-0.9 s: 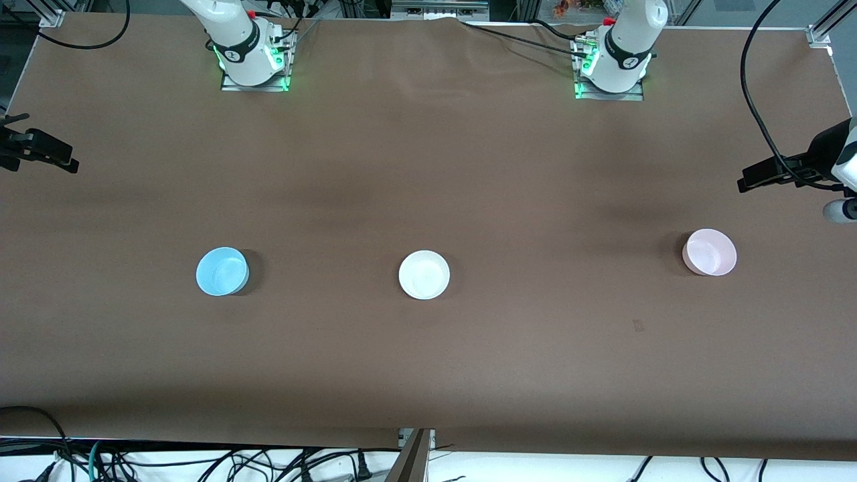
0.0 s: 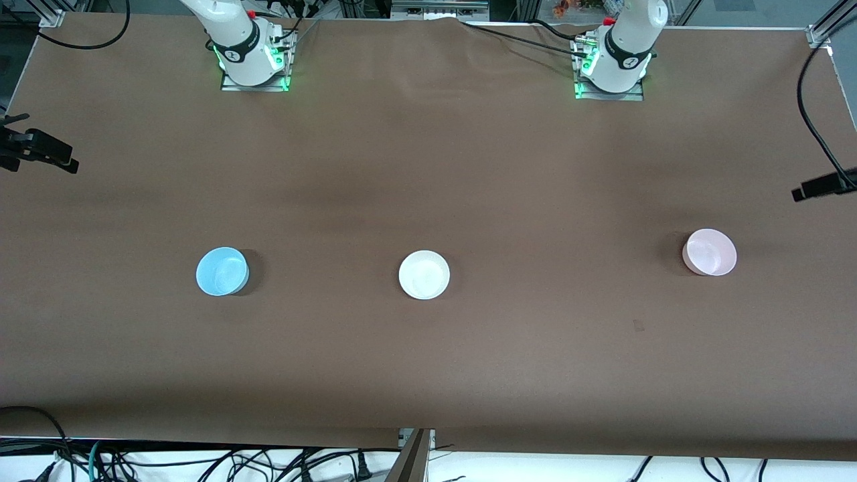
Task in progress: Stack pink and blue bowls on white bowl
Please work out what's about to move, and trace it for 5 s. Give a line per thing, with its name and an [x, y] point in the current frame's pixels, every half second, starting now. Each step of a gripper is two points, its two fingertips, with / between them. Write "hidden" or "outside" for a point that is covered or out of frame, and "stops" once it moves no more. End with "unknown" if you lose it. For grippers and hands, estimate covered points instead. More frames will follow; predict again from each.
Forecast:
pink bowl: [710, 252] [710, 252] [710, 252] [710, 252] [708, 251] [698, 262] [627, 276] [535, 278] [470, 274] [426, 272] [424, 274]
blue bowl: [222, 272] [222, 272] [222, 272] [222, 272] [222, 272] [222, 272] [222, 272] [225, 271] [224, 275] [236, 279] [280, 284]
robot's left gripper: [793, 196]/[841, 187] [767, 235]/[801, 232] [740, 251]/[768, 252] [725, 251]/[748, 252] [727, 250]/[730, 251] [721, 261]/[722, 261] [641, 280]/[642, 280] [555, 275]/[556, 275] [467, 266]/[468, 266] [446, 267]/[447, 267] [444, 270]/[444, 269]
robot's right gripper: [19, 167]/[74, 169] [21, 168]/[75, 170] [72, 193]/[117, 194] [149, 259]/[185, 260] [171, 270]/[205, 272] [189, 267]/[220, 269] [196, 268]/[212, 270] [203, 270]/[204, 270] [193, 275]/[194, 275] [212, 279]/[213, 279] [272, 275]/[273, 276]

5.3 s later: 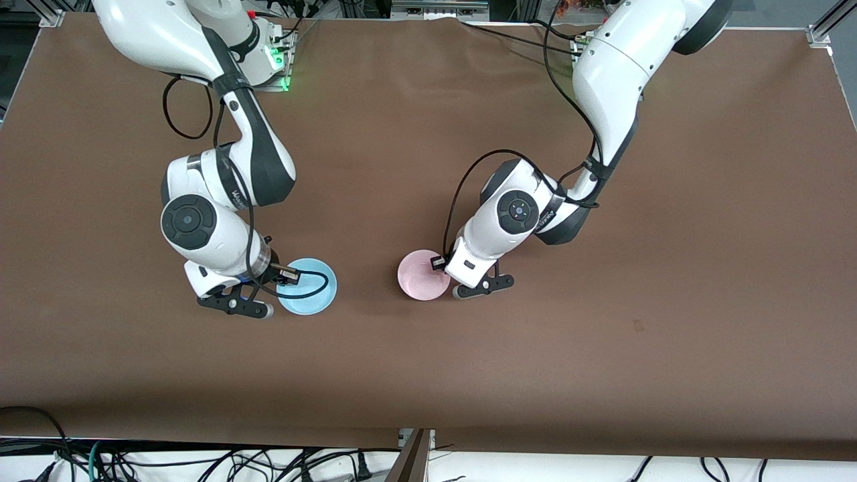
blue bowl: [307, 287] [324, 288] [352, 288] [385, 287] [417, 286] [429, 284] [431, 281] [434, 275] stops
robot's left gripper: [445, 269]/[445, 269] [448, 266]/[450, 265] [474, 274]/[499, 268] [625, 288]/[666, 279] [743, 254]/[790, 243] [737, 208]/[790, 203] [729, 209]/[781, 204] stops
robot's right gripper: [280, 282]/[281, 282] [277, 284]/[278, 284] [321, 283]/[322, 283] [389, 274]/[390, 275] [405, 279]/[406, 279] [407, 278]/[408, 278] [409, 276]/[410, 276] [413, 267]/[414, 267] [401, 266]/[416, 271] [384, 274]/[401, 282] [274, 280]/[311, 289]

